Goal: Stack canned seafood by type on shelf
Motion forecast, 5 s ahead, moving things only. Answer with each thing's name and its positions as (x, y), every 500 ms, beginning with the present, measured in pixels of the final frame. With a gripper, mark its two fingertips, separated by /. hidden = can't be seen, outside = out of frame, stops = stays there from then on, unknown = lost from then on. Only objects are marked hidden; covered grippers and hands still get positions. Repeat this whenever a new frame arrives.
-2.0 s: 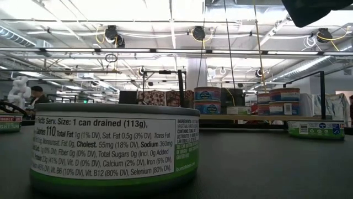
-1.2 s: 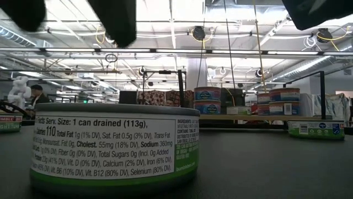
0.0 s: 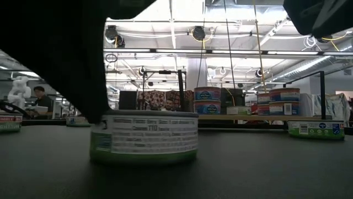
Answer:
green tuna can: (144, 137) (214, 112) (252, 87) (255, 92) (257, 97) (253, 103) (248, 108) stops
left gripper: (96, 123)/(135, 115) (195, 102)/(206, 99) (246, 84)/(238, 82) (251, 91)/(242, 90) (255, 97)/(244, 97) (252, 99)/(237, 102) (249, 102)/(231, 107) (201, 73)/(186, 74) (142, 36)/(132, 31) (62, 57)/(61, 51) (20, 95)/(25, 90)
right gripper: (317, 38)/(301, 34) (341, 61)/(317, 22) (347, 50)/(332, 12) (342, 51)/(333, 14) (337, 52)/(333, 15) (337, 52)/(333, 15) (337, 51)/(333, 15) (336, 49)/(332, 13) (334, 45)/(330, 10) (333, 41)/(329, 8) (329, 40)/(326, 7)

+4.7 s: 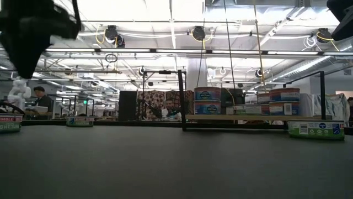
green tuna can: (6, 123) (6, 123) (6, 123) (5, 123) (2, 123) (17, 120) (88, 99) (209, 99) (260, 104) (292, 107) (317, 102)
green tuna can: (316, 129) (316, 129) (316, 129) (316, 129) (316, 129) (316, 129) (316, 129) (316, 129) (319, 130) (322, 130) (323, 130)
left gripper: (25, 80)/(29, 76) (17, 105)/(23, 98) (10, 115)/(18, 107) (4, 122)/(12, 114) (1, 118)/(2, 113) (12, 111)/(19, 108) (86, 86)/(90, 83) (206, 87)/(204, 84) (258, 95)/(252, 92) (291, 103)/(282, 99) (314, 98)/(303, 95)
right gripper: (333, 39)/(328, 7) (325, 41)/(324, 8) (325, 41)/(324, 8) (325, 41)/(324, 8) (325, 41)/(324, 8) (325, 41)/(324, 8) (325, 41)/(324, 8) (344, 59)/(337, 21) outside outside outside

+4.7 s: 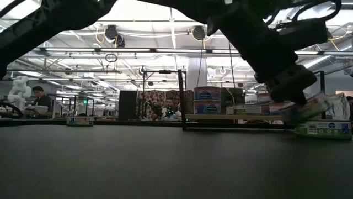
green tuna can: (305, 109) (324, 97) (322, 103) (319, 109) (318, 112) stops
left gripper: (304, 106)/(293, 102) (321, 93)/(310, 91) (318, 92)/(298, 93) (315, 91)/(286, 96) (261, 61)/(244, 57) (187, 40)/(180, 35) (156, 40)/(146, 40) (165, 43)/(156, 44) (165, 46)/(156, 47) stops
right gripper: outside outside outside outside outside outside (332, 54)/(320, 54) (324, 88)/(313, 82) (325, 105)/(316, 97) (325, 109)/(319, 101) (325, 109)/(322, 102)

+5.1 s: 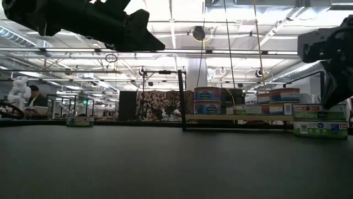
green tuna can: (320, 112) (291, 92) (263, 87) (244, 91) (241, 98) (240, 100) stops
left gripper: (165, 47)/(156, 48) (165, 47)/(156, 49) (165, 50)/(155, 51) (164, 52)/(154, 53) (165, 52)/(155, 53) (165, 53)/(156, 53) (165, 53)/(156, 53) (165, 53)/(156, 53) (165, 53)/(156, 53) (171, 48)/(161, 50) (196, 50)/(186, 53)
right gripper: (325, 109)/(322, 103) (297, 87)/(297, 83) (267, 80)/(269, 77) (245, 85)/(249, 82) (240, 93)/(244, 90) (239, 96)/(243, 92) (239, 96)/(243, 93) (239, 97)/(243, 93) (238, 89)/(242, 87) (268, 88)/(271, 85) (305, 100)/(304, 95)

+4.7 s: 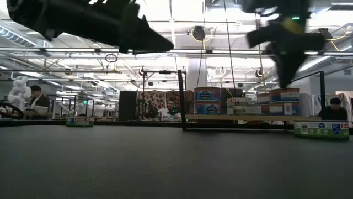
green tuna can: (321, 129) (321, 129) (321, 129) (321, 129) (311, 121) (301, 112) (288, 103) (264, 96) (253, 98) (248, 99) (248, 99)
left gripper: (174, 46)/(164, 49) (211, 53)/(201, 56) (247, 73)/(237, 76) (247, 83)/(238, 86) (247, 84)/(237, 88) (246, 86)/(237, 89) (245, 87)/(236, 91) (243, 90)/(235, 93) (241, 95)/(232, 97) (239, 98)/(231, 99) (239, 98)/(231, 99)
right gripper: (283, 89)/(286, 85) (320, 108)/(316, 102) (340, 125)/(331, 117) (330, 130)/(323, 119) (319, 120)/(314, 110) (308, 109)/(305, 102) (293, 98)/(293, 93) (266, 91)/(269, 87) (255, 94)/(258, 90) (250, 96)/(254, 92) (250, 96)/(254, 92)

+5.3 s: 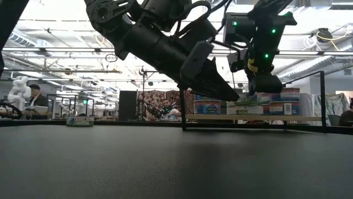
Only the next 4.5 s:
left gripper: (239, 98)/(231, 99) (239, 98)/(231, 99) (239, 98)/(231, 99) (239, 98)/(231, 99) (238, 99)/(230, 100) (237, 100)/(229, 101) (237, 101)/(228, 103) stops
right gripper: (251, 95)/(254, 92) (252, 91)/(256, 88) (253, 92)/(256, 89) (254, 90)/(257, 87) (256, 77)/(259, 75) (254, 81)/(257, 79) (251, 88)/(254, 86) (249, 96)/(252, 94) (247, 95)/(250, 93) (246, 91)/(249, 90)

